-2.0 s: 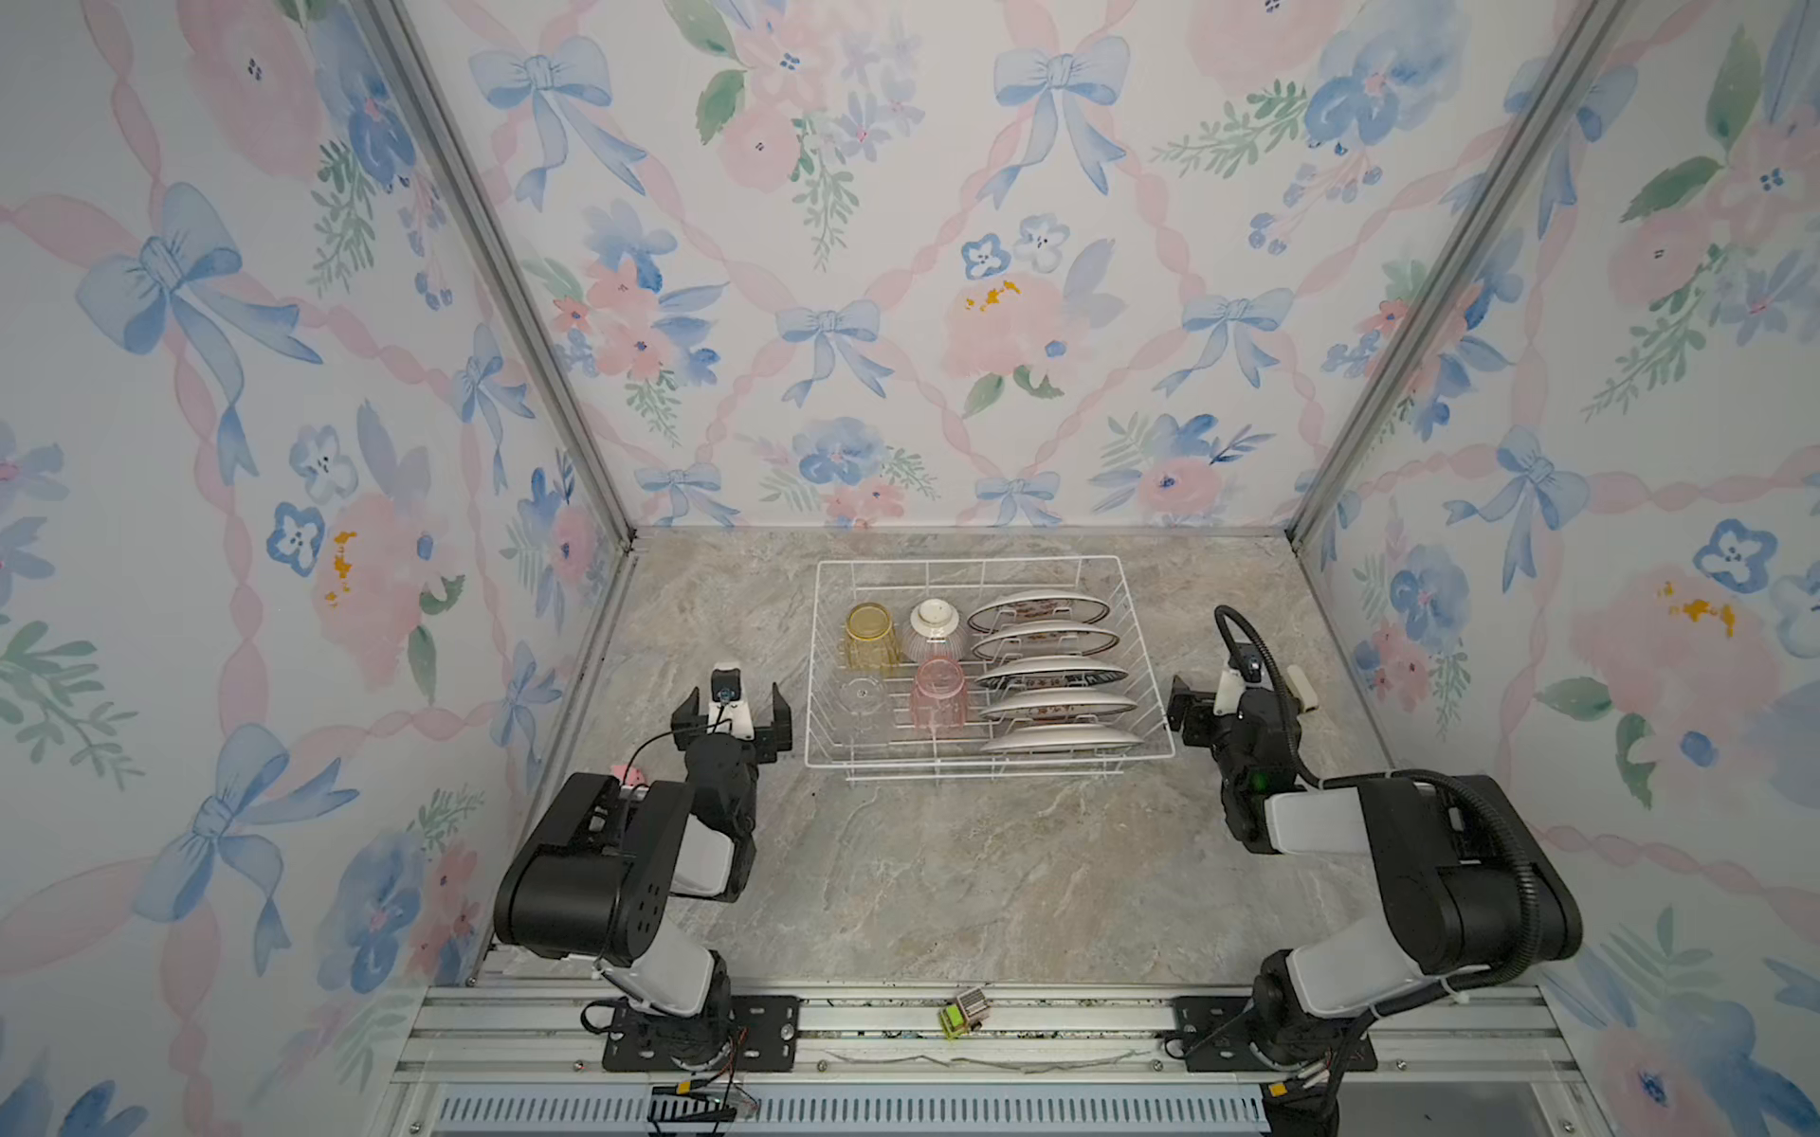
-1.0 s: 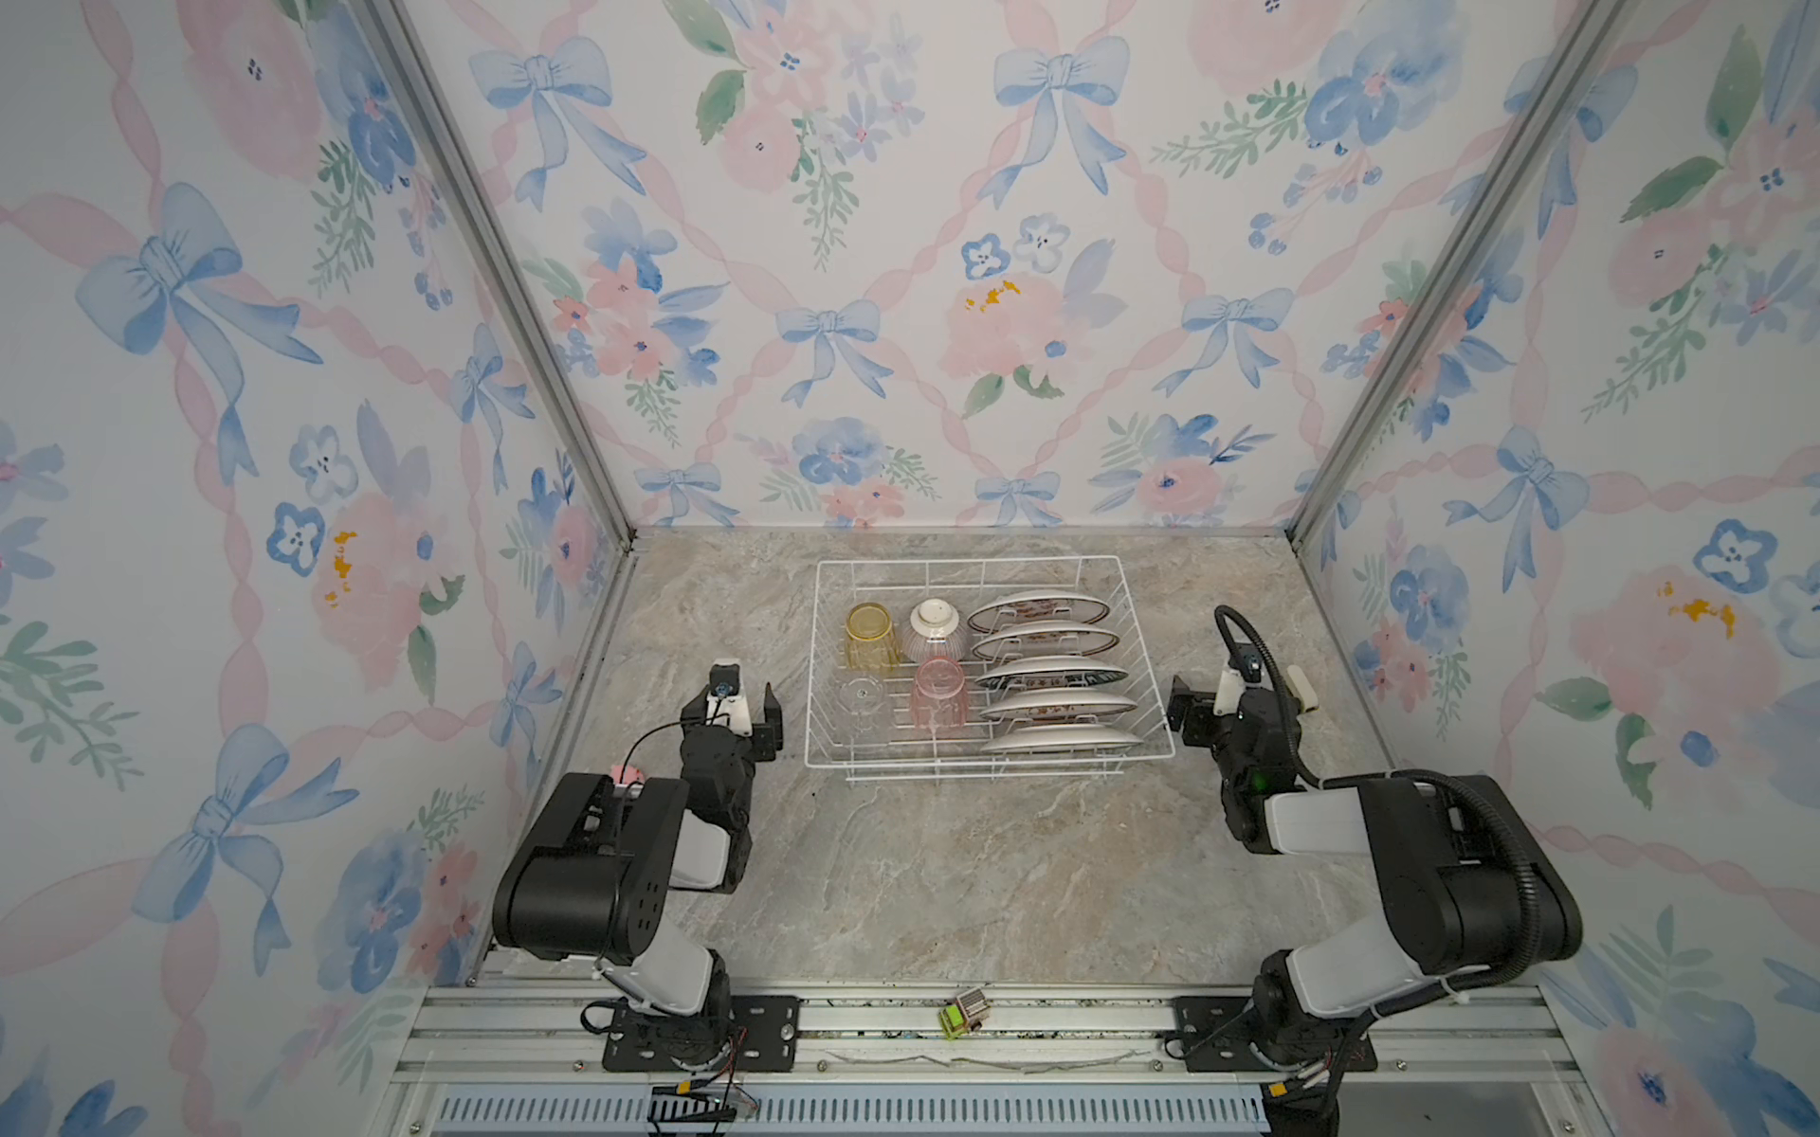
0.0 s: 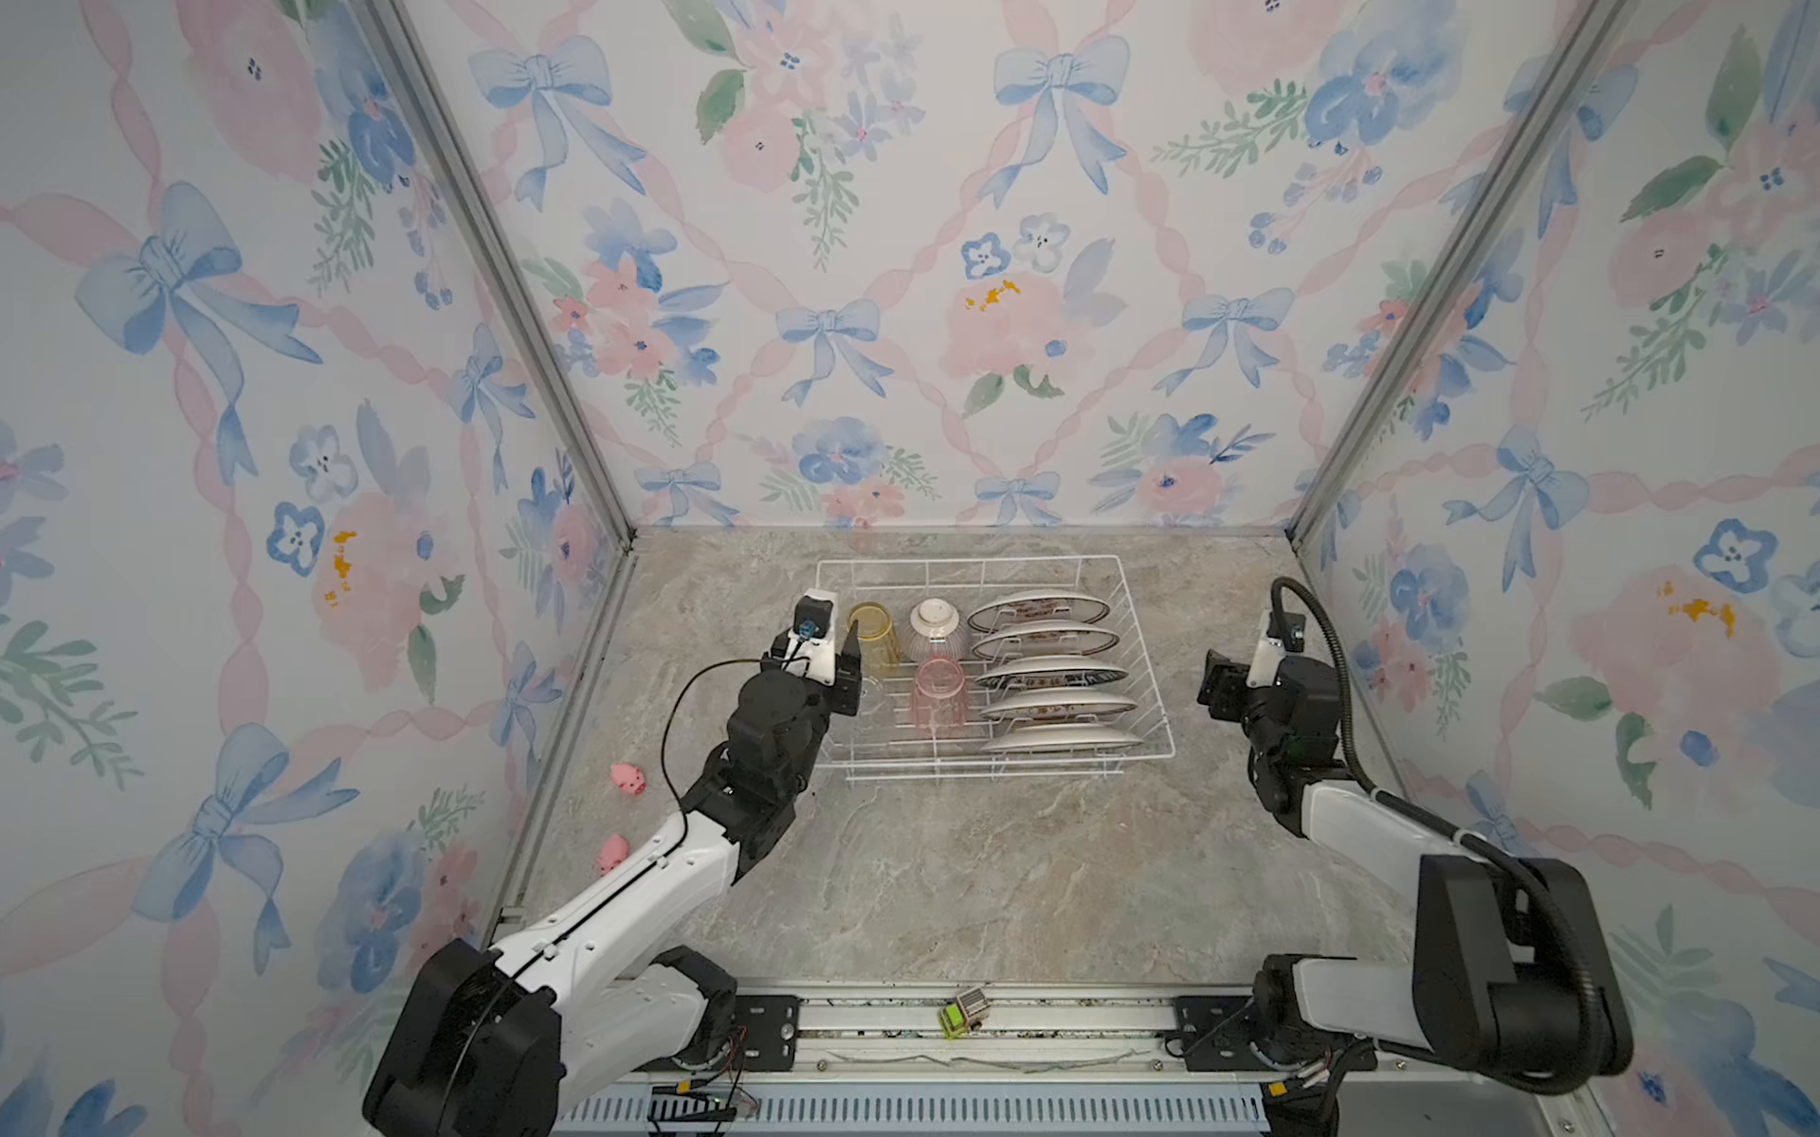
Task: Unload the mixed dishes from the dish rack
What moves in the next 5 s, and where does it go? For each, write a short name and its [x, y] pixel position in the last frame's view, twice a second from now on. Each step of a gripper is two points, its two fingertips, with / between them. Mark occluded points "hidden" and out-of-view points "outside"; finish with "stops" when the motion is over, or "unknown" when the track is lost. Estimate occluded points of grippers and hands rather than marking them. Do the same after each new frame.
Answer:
white plate with red characters: [1038, 617] [1038, 617] [1038, 617] [1038, 617] [1038, 617] [1041, 605] [1043, 599] [1047, 592] [1055, 574] [1065, 521] [1032, 517]
robot's left gripper: [814, 615]/[853, 624] [948, 578]/[966, 593] [1020, 576]/[1031, 593] [1029, 592]/[1037, 609] [1026, 590]/[1033, 603] [1027, 579]/[1029, 585] [1026, 576]/[1027, 579] [1025, 579]/[1025, 580] [1023, 552]/[1024, 553] [1017, 501]/[1017, 502] [954, 507]/[955, 508]
robot's right gripper: [1210, 654]/[1266, 663] [1198, 627]/[1250, 630] [1157, 651]/[1203, 649] [1156, 647]/[1202, 645] [1156, 650]/[1202, 648] [1159, 650]/[1205, 648] [1159, 650]/[1205, 648] [1162, 649]/[1208, 647] [1162, 648]/[1208, 648] [1156, 636]/[1193, 634] [1164, 615]/[1177, 612]

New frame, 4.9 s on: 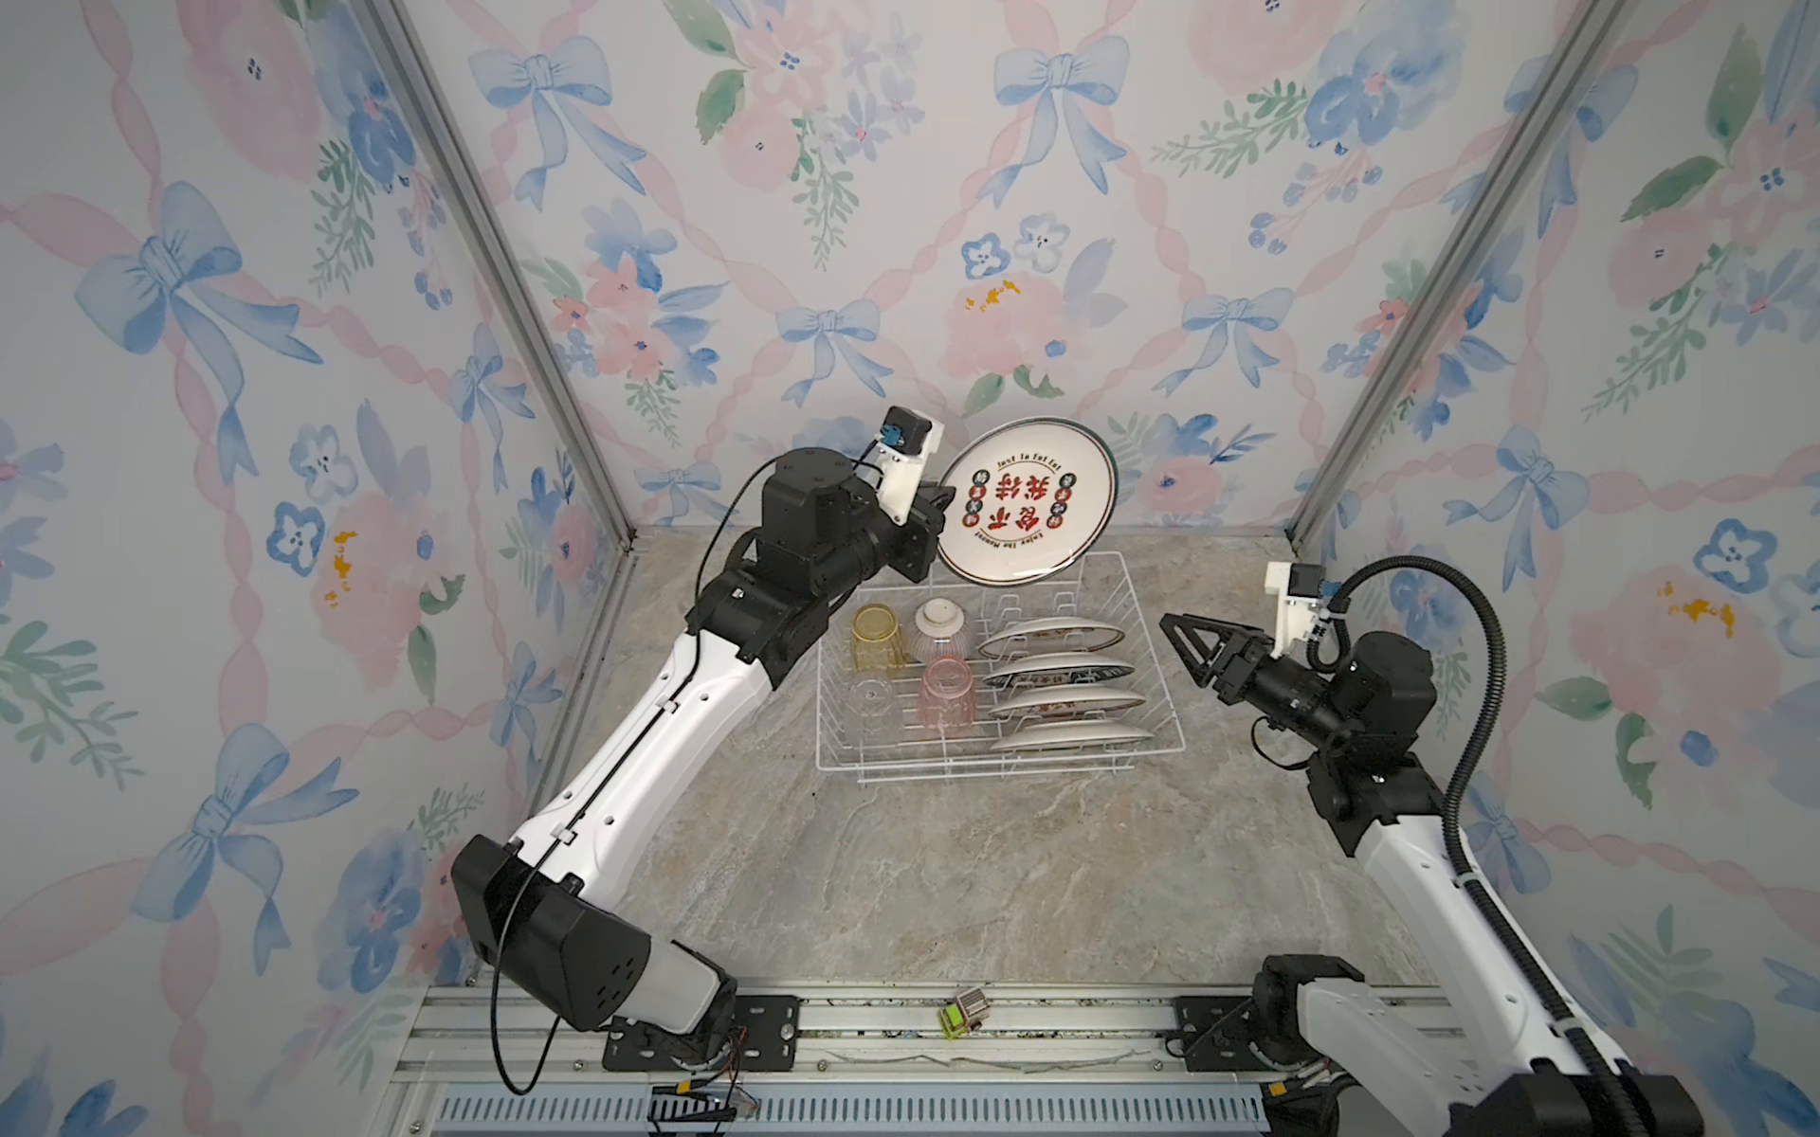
white plate with red characters: [1024, 500] [1066, 586] [1103, 603] [1106, 605] [1139, 623] [1173, 641] [1206, 659] stops
robot's left gripper: [954, 494]/[955, 494] [986, 568]/[987, 569] [1023, 584]/[1024, 584] [1023, 573]/[1037, 581] [972, 633]/[1003, 652] [923, 650]/[956, 664] [924, 651]/[960, 667] [924, 651]/[960, 667] [937, 649]/[968, 664] [1012, 634]/[1034, 657] [1034, 615]/[1052, 644]
robot's right gripper: [1165, 619]/[1181, 619] [1155, 613]/[1165, 608] [1148, 610]/[1152, 609] [1153, 613]/[1154, 613] [1285, 619]/[1286, 622] [1273, 677]/[1275, 680] [1236, 682]/[1237, 686] [1227, 689]/[1239, 712] [1246, 697]/[1268, 725] [1264, 673]/[1296, 700] [1258, 673]/[1290, 698]

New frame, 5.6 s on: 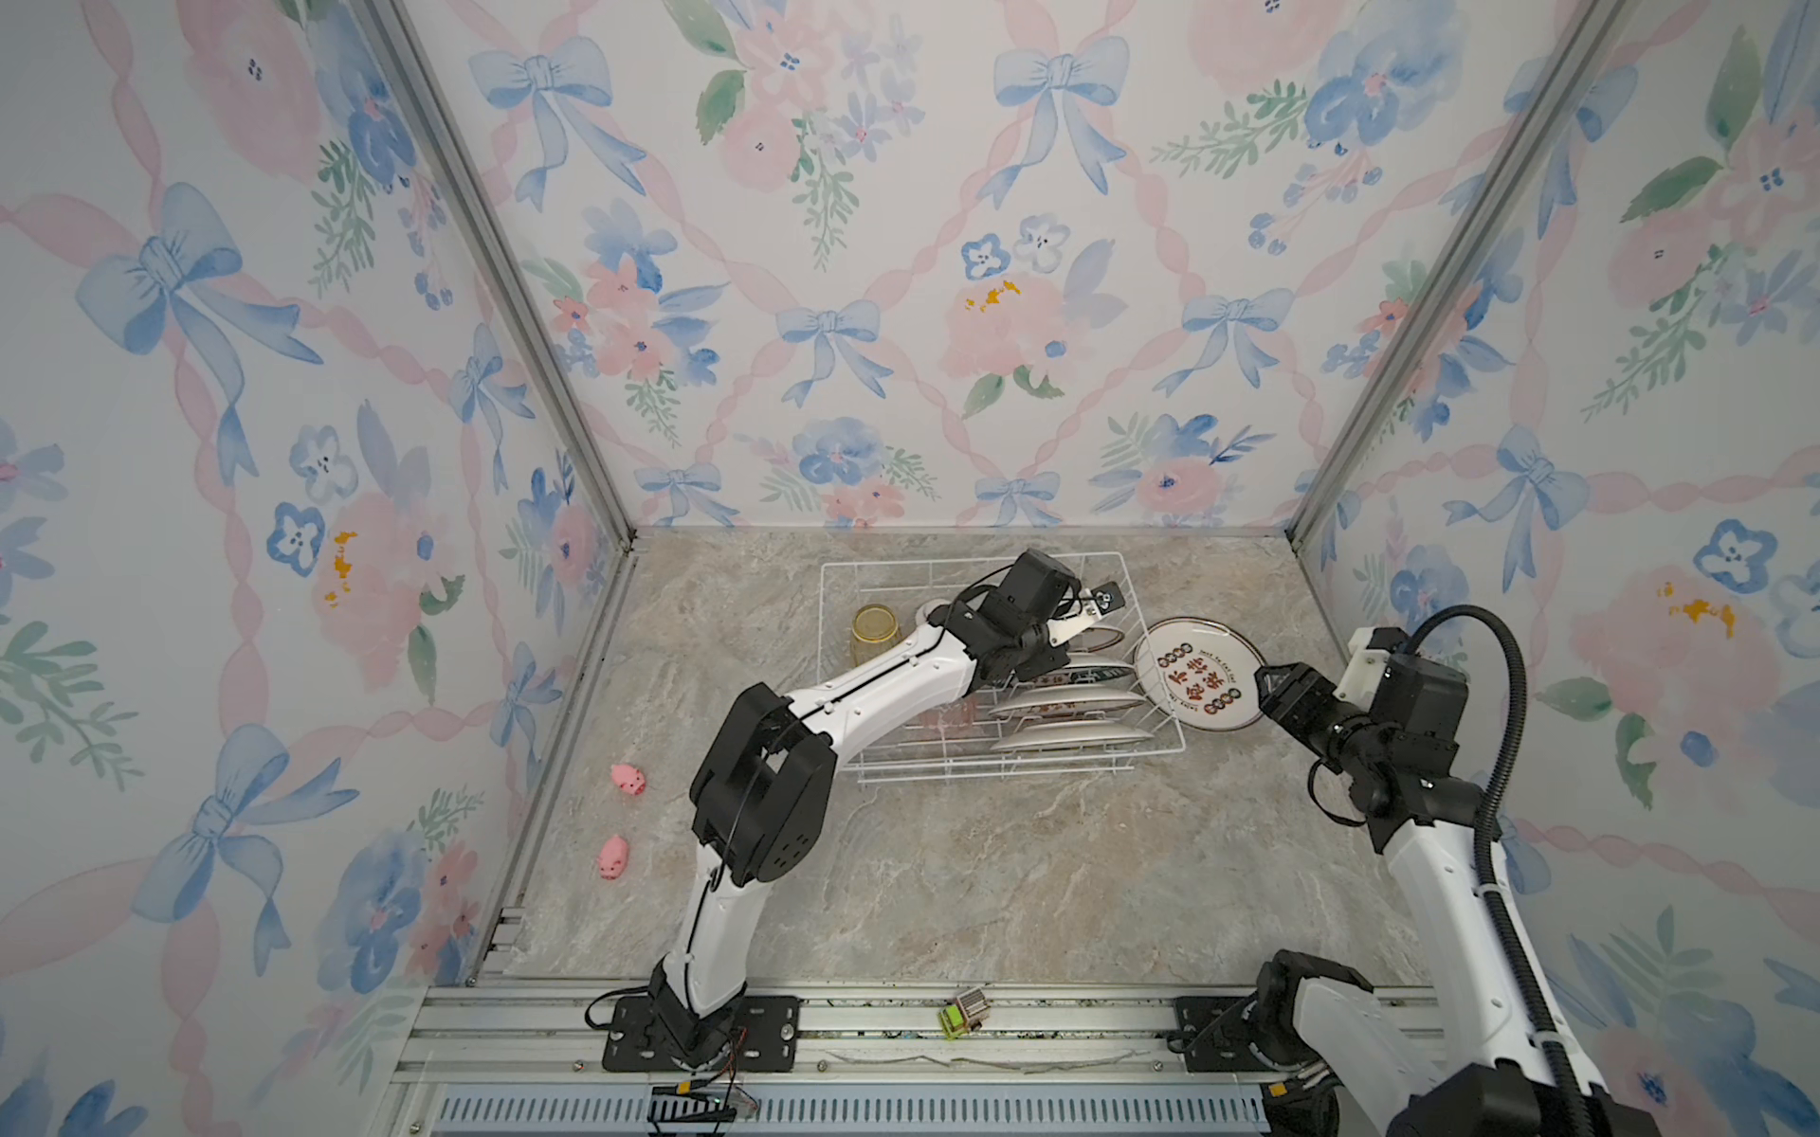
white plate with red characters: [1052, 640] [1052, 634] [1052, 628] [1049, 617] [1034, 554] [1030, 533] [1069, 618] [1092, 615] [1102, 620] [1127, 611] [1201, 613]
robot's left gripper: [1047, 618]/[1054, 634] [1043, 609]/[1046, 616] [1036, 598]/[1037, 600] [1030, 587]/[1030, 588] [1019, 524]/[1020, 525] [969, 520]/[970, 521] [1002, 606]/[1004, 606] [1019, 594]/[1020, 594] [1035, 606]/[1036, 606] [1034, 599]/[1054, 612] [946, 620]/[974, 636]
robot's right gripper: [1259, 671]/[1292, 697] [1259, 671]/[1291, 696] [1257, 671]/[1288, 696] [1257, 668]/[1288, 693] [1247, 657]/[1274, 677] [1177, 640]/[1192, 639] [1156, 644]/[1168, 640] [1157, 637]/[1166, 634] [1150, 630]/[1153, 629] [1149, 634]/[1151, 634] [1289, 630]/[1290, 632]

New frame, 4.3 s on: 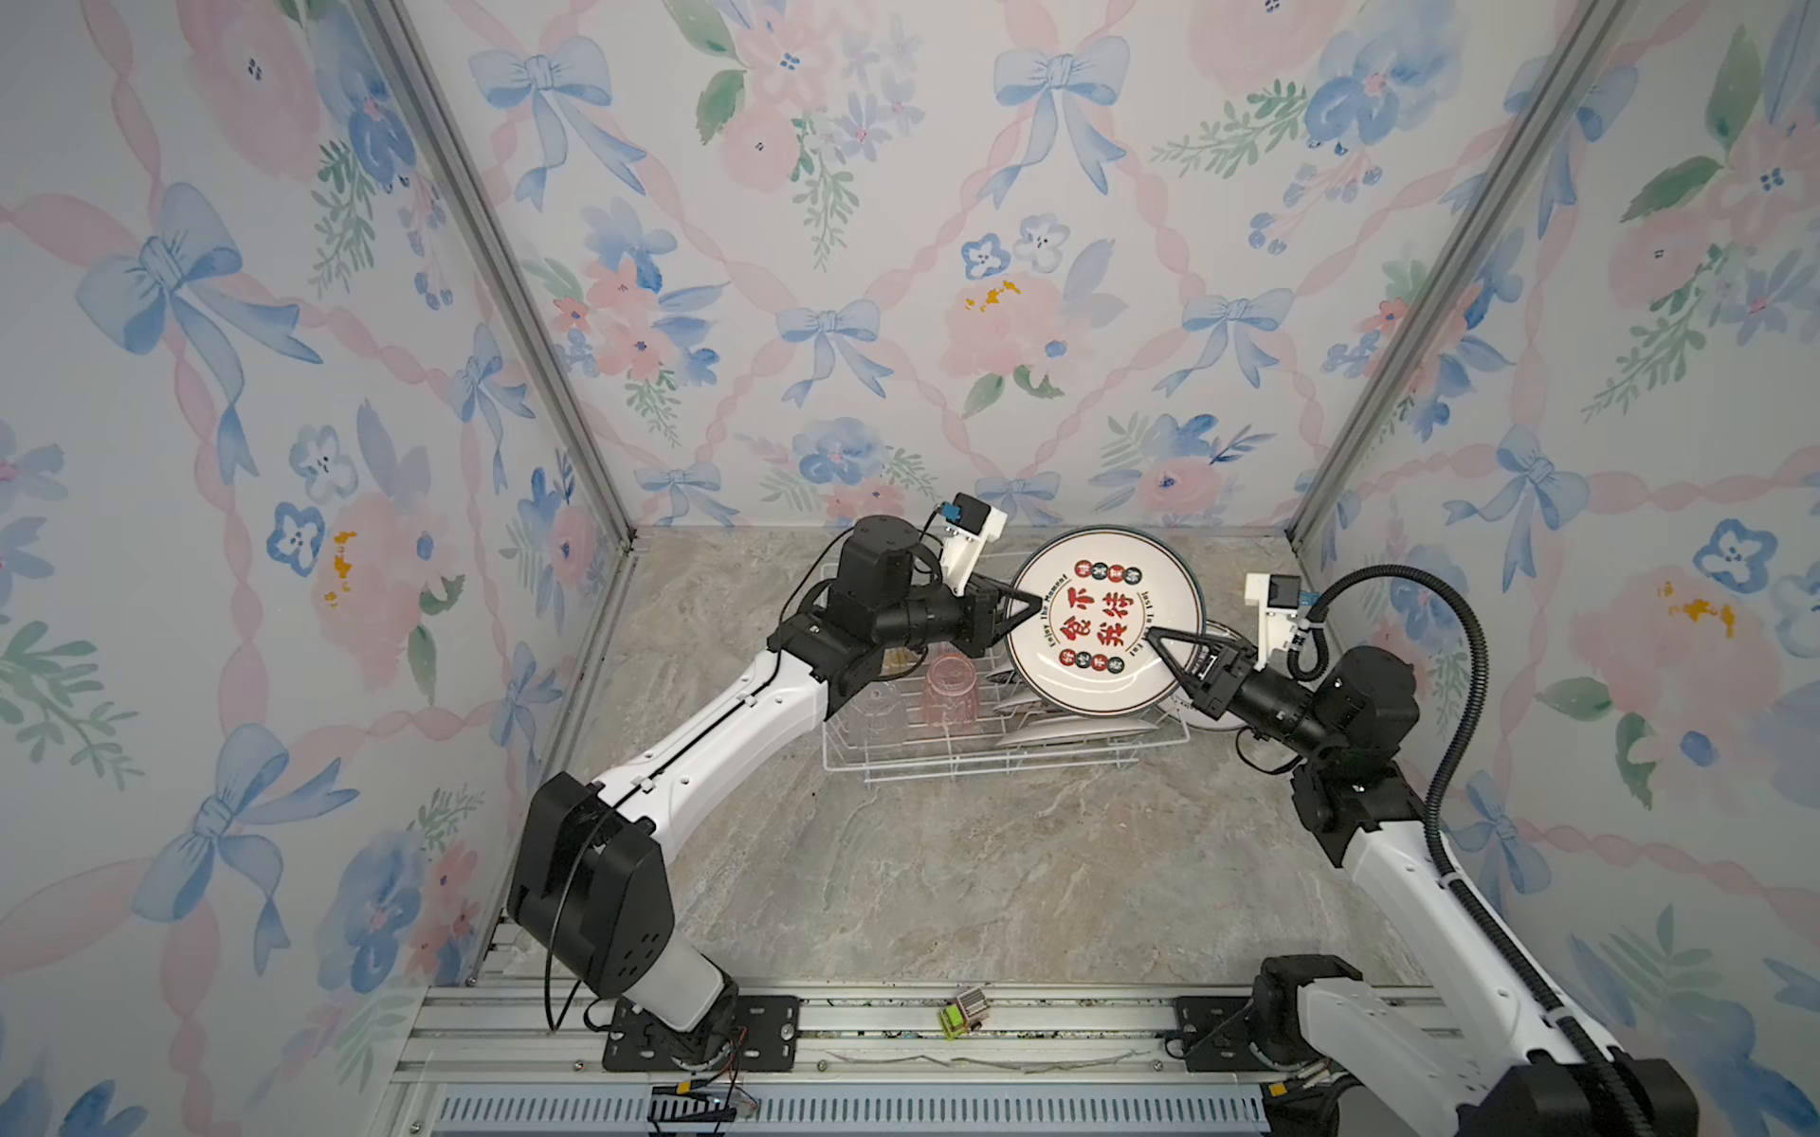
white plate with red characters: [1103, 620] [1163, 597] [1258, 637] [1245, 661] [1228, 670] [1217, 671] [1210, 672] stops
robot's left gripper: [1034, 601]/[1041, 605] [997, 603]/[1021, 619] [918, 638]/[949, 651] [920, 642]/[951, 654] [920, 642]/[950, 654] [920, 642]/[950, 654] [919, 640]/[950, 653] [916, 647]/[947, 660] [918, 653]/[947, 666] [1007, 674]/[1025, 690] [1033, 657]/[1046, 673]
robot's right gripper: [1150, 632]/[1151, 632] [1207, 618]/[1209, 619] [1314, 665]/[1315, 668] [1277, 689]/[1279, 692] [1254, 695]/[1256, 698] [1239, 691]/[1240, 696] [1232, 686]/[1243, 710] [1231, 696]/[1254, 721] [1227, 708]/[1256, 734] [1257, 677]/[1289, 702] [1251, 668]/[1284, 691]

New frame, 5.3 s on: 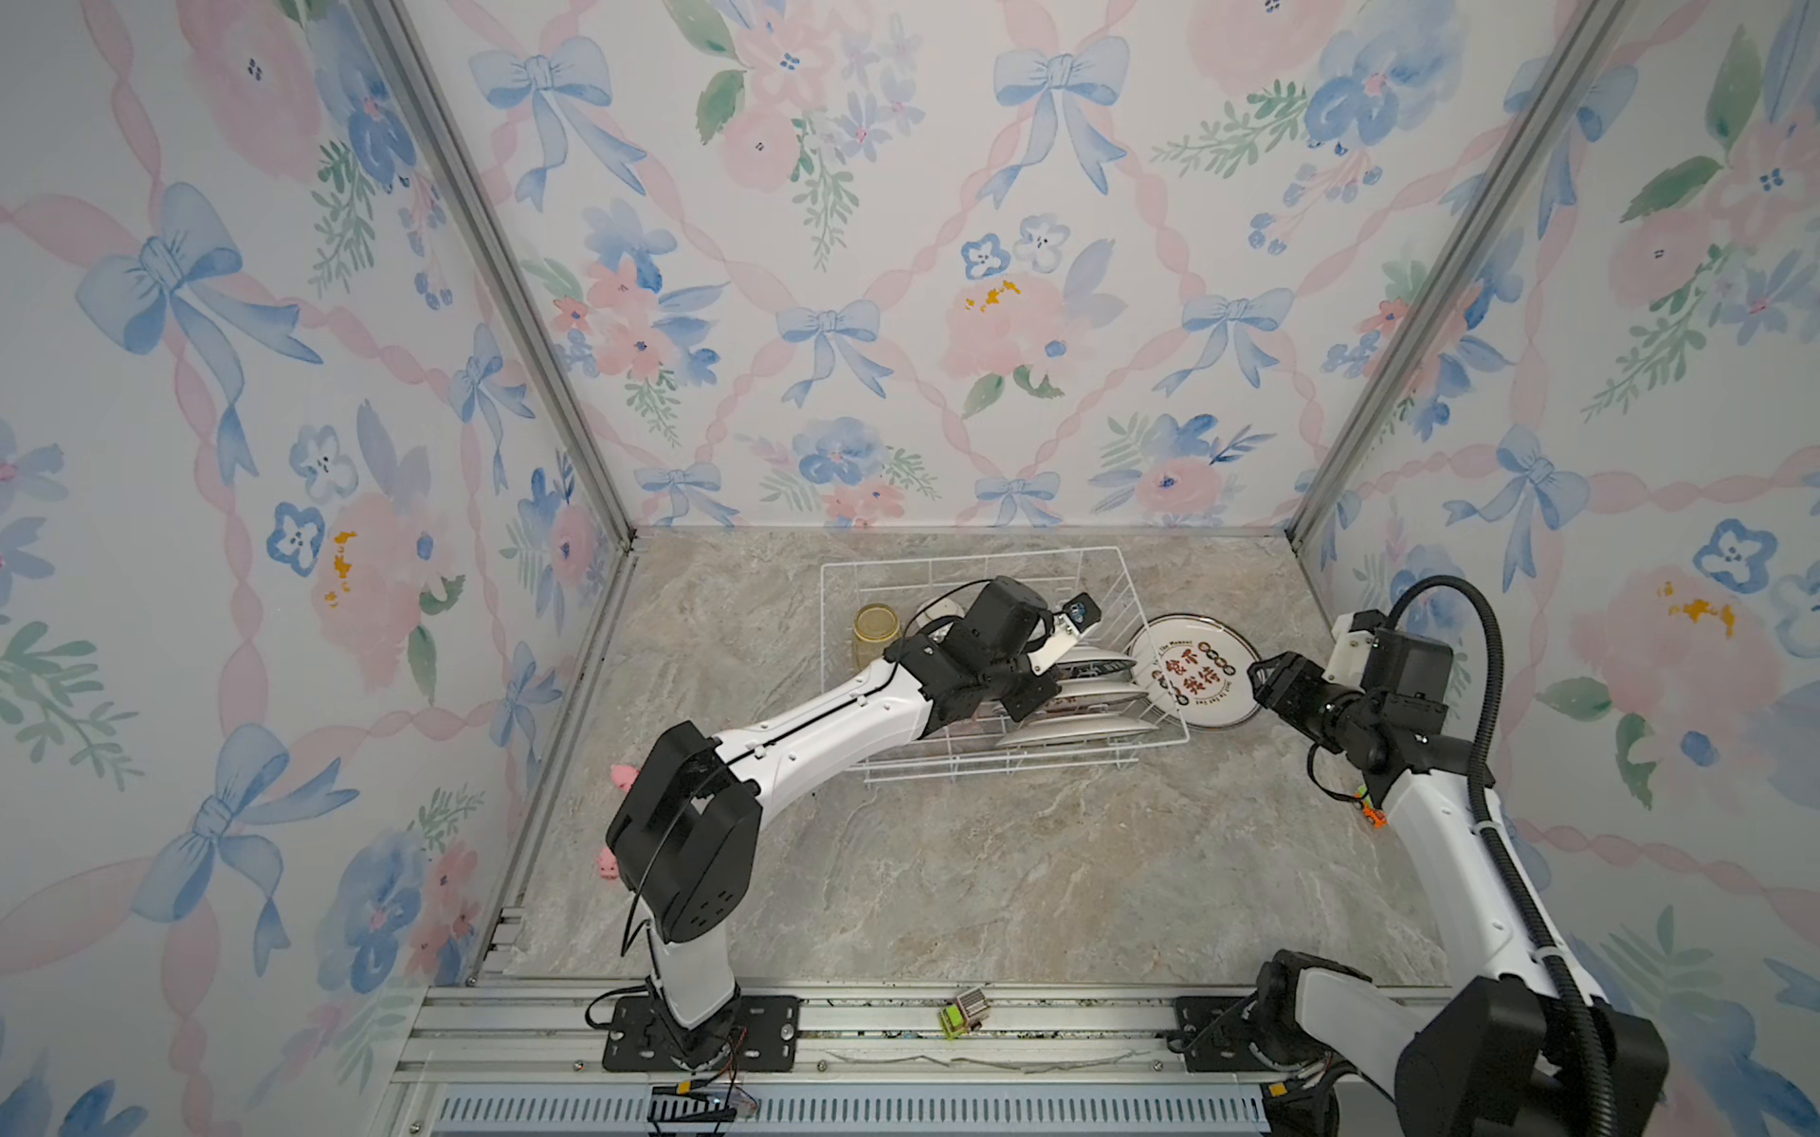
white plate with dark green rim: [1061, 665] [1062, 661] [1064, 651] [1066, 642] [1064, 611] [1064, 591] [1057, 613] [1081, 627] [1098, 628] [1120, 620] [1179, 597]
robot's left gripper: [1044, 656]/[1057, 673] [1049, 651]/[1059, 667] [1045, 624]/[1048, 629] [1040, 614]/[1040, 616] [1028, 586]/[1028, 587] [1007, 551]/[1007, 552] [981, 606]/[982, 606] [1001, 620]/[1002, 621] [1022, 631]/[1023, 631] [1022, 625]/[1036, 631] [1001, 622]/[1024, 635]
robot's right gripper: [1251, 668]/[1284, 691] [1249, 669]/[1283, 692] [1248, 670]/[1281, 693] [1248, 669]/[1281, 692] [1247, 666]/[1279, 689] [1235, 650]/[1262, 669] [1195, 645]/[1210, 646] [1150, 656]/[1158, 654] [1133, 653]/[1138, 652] [1137, 649]/[1138, 649] [1210, 619]/[1212, 621]

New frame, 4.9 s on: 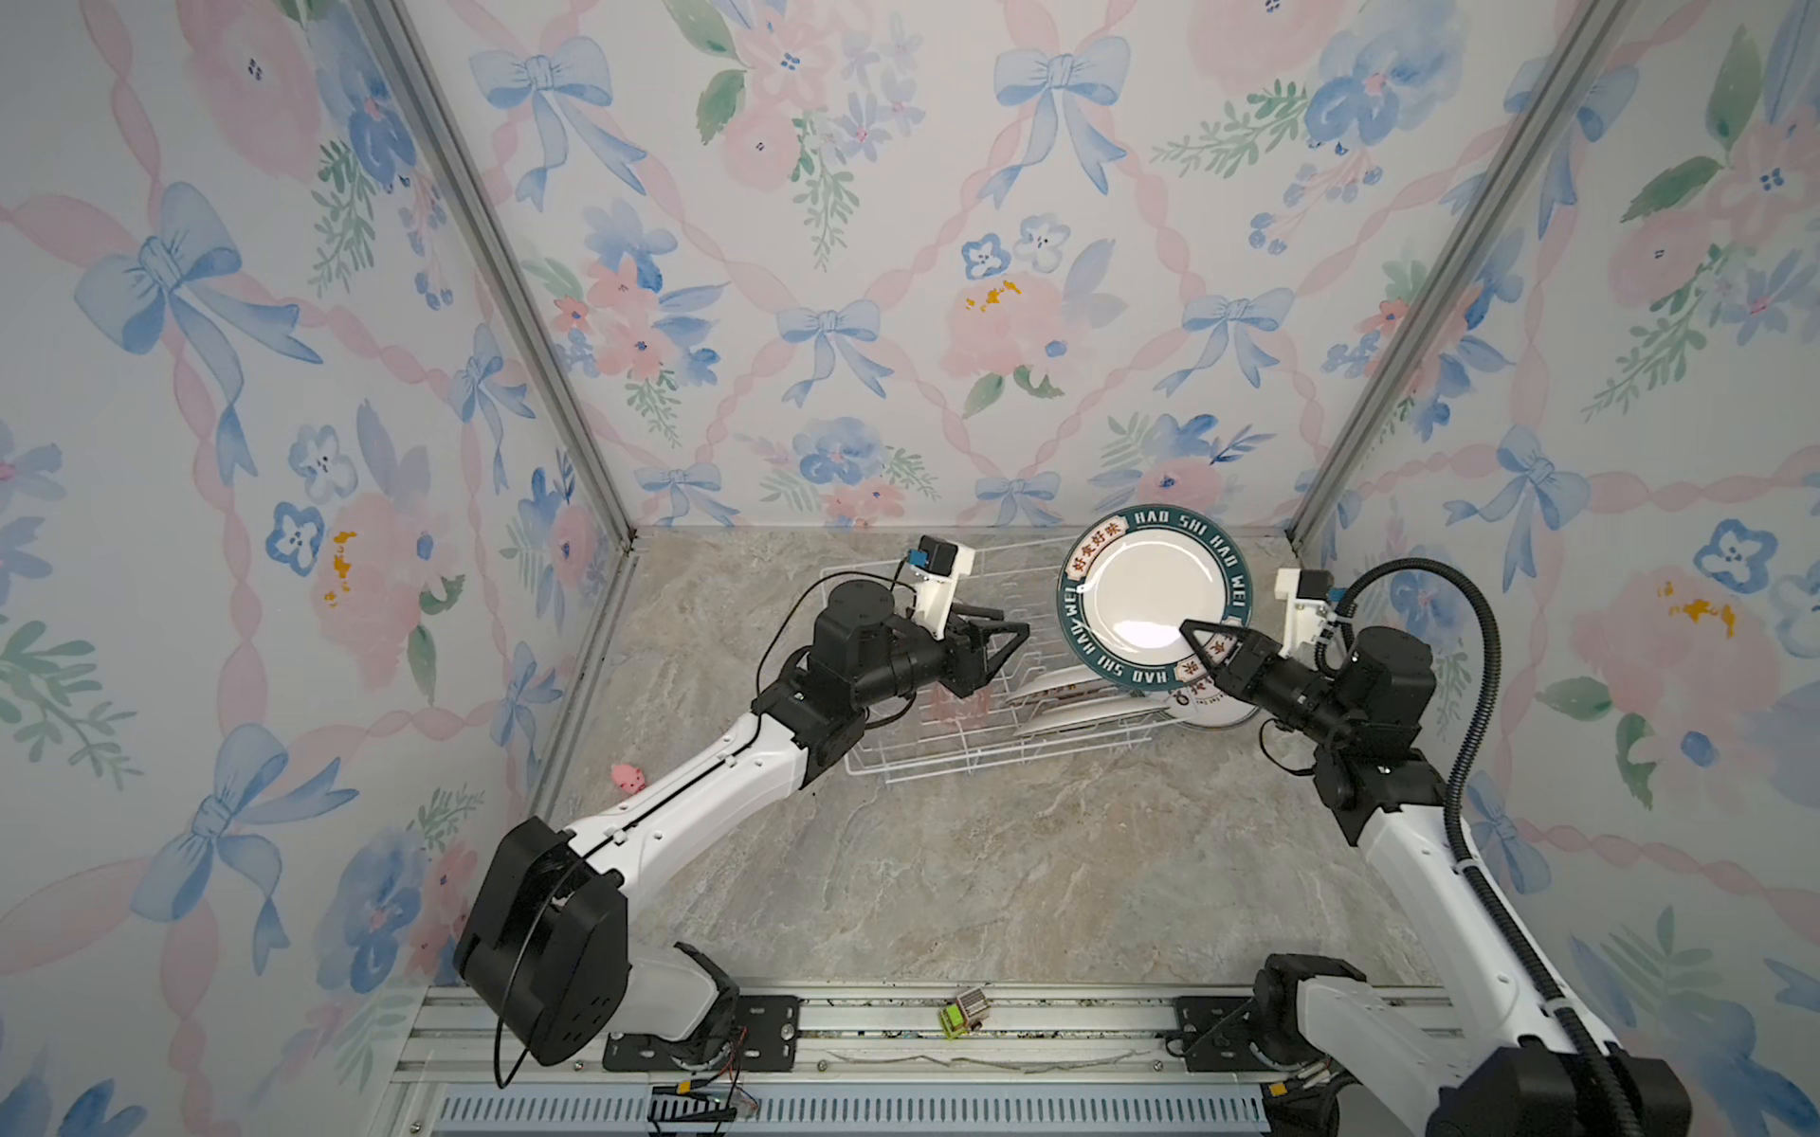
white plate with dark green rim: [1155, 600] [1265, 608] [1265, 656] [1223, 665] [1212, 657] [1205, 666] stops
robot's left gripper: [1005, 619]/[1027, 632] [988, 671]/[1014, 684] [982, 671]/[1009, 684] [980, 671]/[1006, 685] [977, 669]/[1004, 683] [977, 668]/[1003, 683] [974, 671]/[1001, 686] [971, 675]/[997, 690] [968, 680]/[995, 695] [1018, 686]/[1041, 705] [1054, 681]/[1070, 700]
robot's right gripper: [1187, 624]/[1189, 625] [1311, 643]/[1314, 646] [1286, 691]/[1287, 694] [1238, 691]/[1239, 695] [1226, 685]/[1227, 688] [1215, 692]/[1223, 709] [1221, 694]/[1243, 722] [1222, 705]/[1252, 735] [1209, 696]/[1243, 726] [1271, 684]/[1305, 718] [1261, 664]/[1299, 693]

